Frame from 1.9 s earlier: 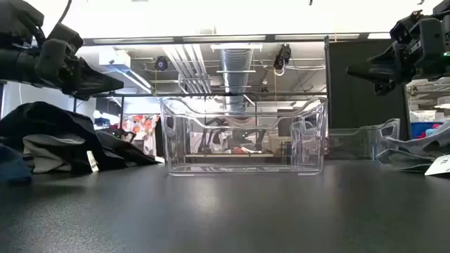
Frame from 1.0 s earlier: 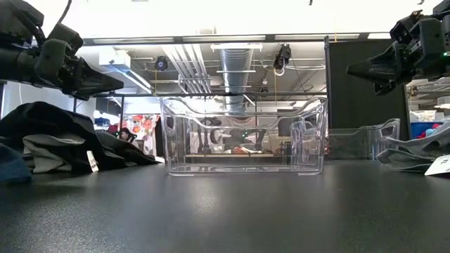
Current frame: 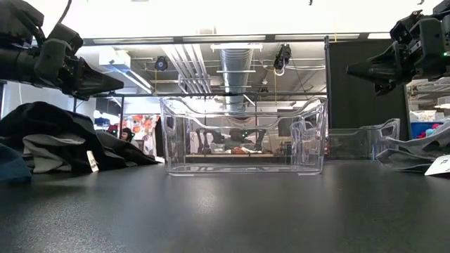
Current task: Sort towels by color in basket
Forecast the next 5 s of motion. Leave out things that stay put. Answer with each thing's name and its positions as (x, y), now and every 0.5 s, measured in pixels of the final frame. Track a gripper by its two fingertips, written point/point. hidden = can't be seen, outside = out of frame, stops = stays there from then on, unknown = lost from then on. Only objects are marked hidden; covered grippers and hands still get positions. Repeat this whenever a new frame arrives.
black towel: (56, 135) (56, 135) (56, 135) (56, 135) (56, 136) (56, 139) (67, 126) (131, 79) (179, 48) (197, 34) (234, 48)
light grey towel: (49, 153) (49, 153) (49, 153) (49, 153) (49, 154) (48, 155) (53, 151) (87, 146) (104, 140) (103, 142) (100, 145)
left gripper: (124, 84)/(123, 86) (124, 66)/(123, 68) (110, 59)/(108, 62) (77, 82)/(77, 80) (51, 114)/(58, 107) (43, 127)/(52, 123) (60, 93)/(64, 92) outside outside outside outside

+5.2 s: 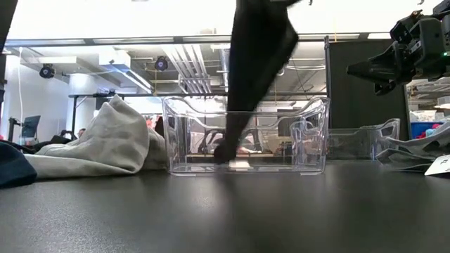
black towel: (257, 60) (242, 114) (243, 129) (227, 136) (217, 141) (216, 143) (214, 144) (214, 141) (216, 141) (218, 142) (198, 148)
clear plastic basket: (246, 137) (246, 137) (246, 137) (239, 137) (234, 137) (236, 136) (239, 136) (238, 136) (238, 136) (236, 136) (216, 136)
left gripper: outside (227, 45)/(230, 44) (212, 101)/(216, 100) (190, 116)/(194, 114) (194, 108)/(199, 105) (211, 112)/(219, 107) (201, 144)/(208, 140) (207, 120)/(212, 118) (203, 118)/(207, 117) (191, 131)/(196, 130) (169, 157)/(175, 156)

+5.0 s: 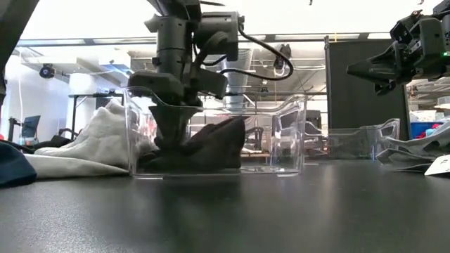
black towel: (107, 150) (107, 150) (107, 150) (107, 150) (107, 150) (108, 149) (123, 130) (129, 90) (123, 42) (179, 44) (204, 55)
left gripper: (169, 157)/(175, 156) (171, 87)/(184, 100) (156, 93)/(170, 104) (138, 117)/(150, 123) (120, 141)/(130, 142) (123, 146)/(129, 146) (125, 110)/(128, 109) outside outside outside outside

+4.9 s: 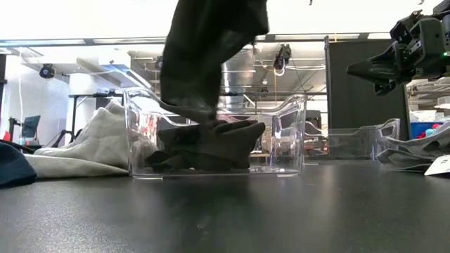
black towel: (207, 147) (207, 148) (207, 149) (205, 150) (195, 150) (186, 150) (186, 150) (194, 149) (197, 149) (195, 150) (189, 150)
black towel: (205, 51) (201, 70) (198, 112) (197, 123) (184, 123) (170, 124) (170, 126) (178, 126) (179, 116) (176, 129) (170, 131)
light grey towel: (94, 146) (94, 146) (94, 146) (94, 146) (88, 147) (82, 148) stops
clear plastic basket: (215, 136) (215, 136) (215, 136) (215, 136) (205, 136) (195, 135) (195, 135) (200, 134) stops
left gripper: outside outside (179, 80)/(183, 78) (162, 119)/(167, 117) (164, 97)/(161, 93) (166, 75)/(155, 68) (184, 121)/(173, 116) (181, 121)/(178, 119) (177, 76)/(181, 74) (160, 123)/(164, 121) (151, 128)/(160, 128)

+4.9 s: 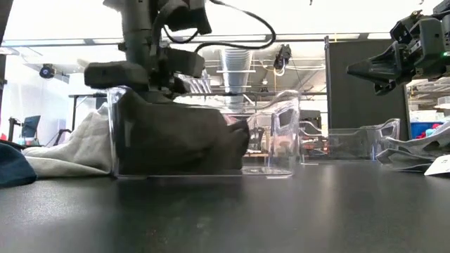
navy blue towel: (12, 167) (12, 167) (12, 167) (12, 167) (12, 167) (13, 167) (11, 167) (27, 146) (74, 100) (122, 55) (175, 41)
left gripper: (148, 142)/(156, 140) (165, 70)/(178, 82) (164, 98)/(174, 104) (162, 126)/(170, 126) outside outside outside outside outside outside outside

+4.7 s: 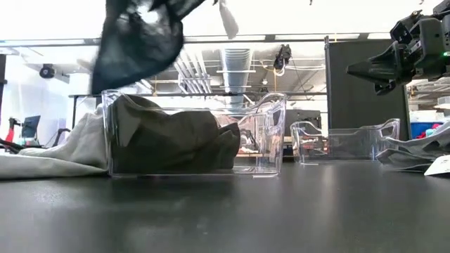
black towel: (182, 150) (182, 150) (182, 151) (184, 153) (184, 154) (178, 155) (172, 155) stops
black towel: (163, 134) (163, 134) (163, 134) (163, 134) (162, 134) (156, 135) (149, 135) stops
navy blue towel: (141, 37) (198, 44) (240, 58) (224, 97) (234, 123) (226, 131) (224, 127) (219, 137) (220, 134) stops
clear plastic basket: (195, 136) (195, 136) (195, 136) (195, 136) (193, 136) (187, 136) (182, 136) stops
left gripper: outside outside outside (212, 70)/(215, 67) (223, 123)/(227, 121) (220, 134)/(226, 130) (211, 100)/(219, 91) (214, 141)/(222, 135) (219, 116)/(225, 106) (183, 68)/(185, 53) (114, 69)/(114, 58)

